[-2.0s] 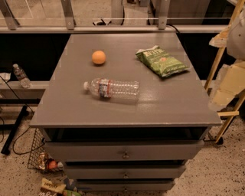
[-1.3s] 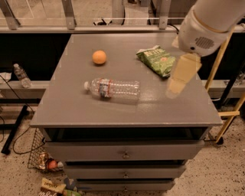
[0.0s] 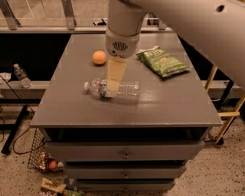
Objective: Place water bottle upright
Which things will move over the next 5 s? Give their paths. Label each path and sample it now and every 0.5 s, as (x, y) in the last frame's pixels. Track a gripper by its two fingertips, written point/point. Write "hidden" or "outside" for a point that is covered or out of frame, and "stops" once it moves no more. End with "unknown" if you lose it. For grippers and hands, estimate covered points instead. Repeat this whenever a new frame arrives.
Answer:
clear plastic water bottle: (113, 89) (113, 89) (113, 89) (113, 89) (113, 90) (113, 90) (114, 84) (118, 72) (122, 58) (126, 55) (129, 55)
robot gripper with cream fingers: (111, 95)/(113, 75) (105, 100)/(108, 78) (100, 105)/(103, 81) (98, 107)/(101, 84) (102, 103)/(104, 85) (105, 101)/(106, 86) (106, 94)/(108, 80) (109, 80)/(112, 67) (112, 64)/(115, 53) (116, 61)/(119, 48) (119, 59)/(123, 46)

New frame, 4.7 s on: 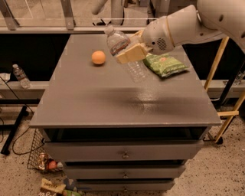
clear plastic water bottle: (127, 54) (130, 55) (129, 56) (125, 59) (122, 61) (119, 66) (118, 70) (119, 70) stops
robot gripper with cream fingers: (117, 60)/(121, 47) (120, 59)/(124, 46) (119, 59)/(124, 46) (116, 63)/(120, 49) (113, 65)/(118, 53) (110, 70)/(116, 57) (109, 73)/(115, 60) (111, 74)/(117, 61) (112, 74)/(118, 62) (111, 80)/(122, 59) (109, 85)/(126, 56)

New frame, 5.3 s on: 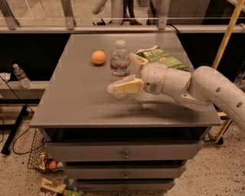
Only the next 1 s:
robot gripper with cream fingers: (109, 89)/(129, 54) (116, 83)/(140, 46) (131, 73)/(159, 31)

